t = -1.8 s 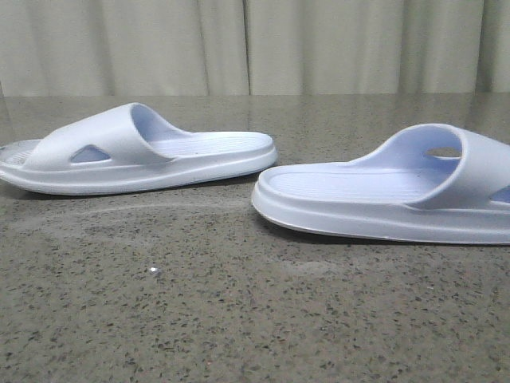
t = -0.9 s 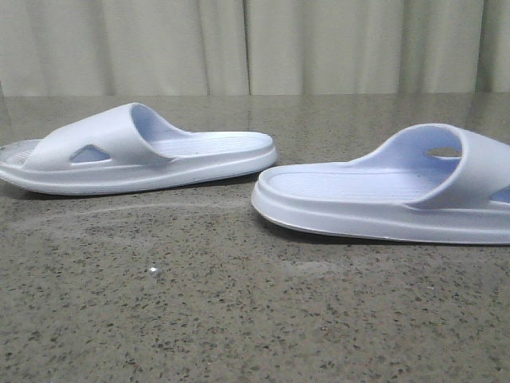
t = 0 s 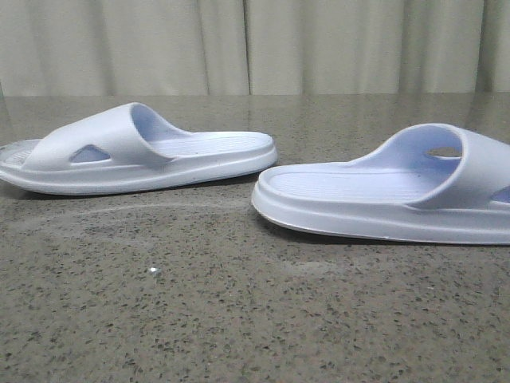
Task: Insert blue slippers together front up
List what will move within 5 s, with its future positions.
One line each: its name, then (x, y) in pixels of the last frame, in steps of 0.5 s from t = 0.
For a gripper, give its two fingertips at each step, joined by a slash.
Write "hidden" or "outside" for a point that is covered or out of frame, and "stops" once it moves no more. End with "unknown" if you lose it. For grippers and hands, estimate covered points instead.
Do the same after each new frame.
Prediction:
light blue slipper: (134, 156) (134, 156) (134, 156) (134, 156) (134, 156) (134, 156) (134, 156) (134, 156) (134, 156) (139, 153) (146, 150)
left gripper: outside outside outside outside outside outside (10, 93)/(0, 140) (23, 117)/(0, 162) (33, 131)/(0, 173) (38, 141)/(10, 175) (41, 152)/(22, 176)

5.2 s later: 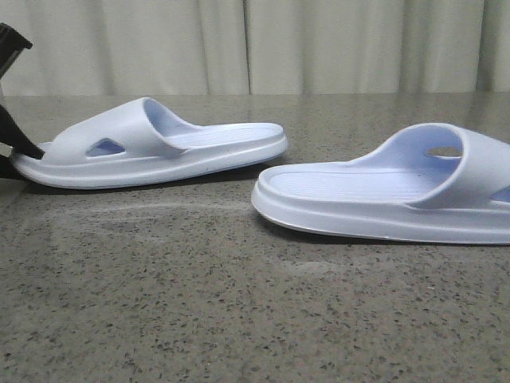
light blue slipper: (148, 149) (147, 81) (158, 29) (167, 13) (168, 14) (169, 15) (169, 15) (169, 15) (169, 16) (169, 17) (177, 21)
light blue slipper: (405, 192) (405, 192) (405, 192) (405, 192) (405, 192) (407, 185) (411, 174) (415, 162) (424, 77) (400, 7) (362, 0)
left gripper: (42, 156)/(26, 176) (31, 58)/(13, 83) outside outside outside outside outside outside outside outside outside

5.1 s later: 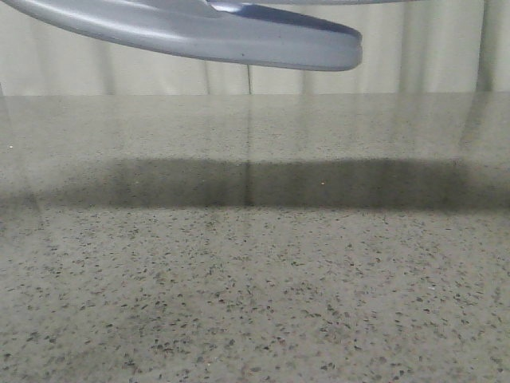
light blue slipper: (179, 22) (163, 65) (214, 20) (249, 13) (220, 29) (205, 32) (213, 37) (202, 62) (184, 109) (193, 149) (197, 176)
light blue slipper: (355, 0) (307, 10) (279, 0) hidden hidden (331, 2) (352, 2) (354, 26) (342, 79) (348, 125) (332, 128)
left gripper: outside outside outside outside outside outside outside outside (66, 41)/(38, 75) (85, 85)/(46, 130) (72, 102)/(31, 156)

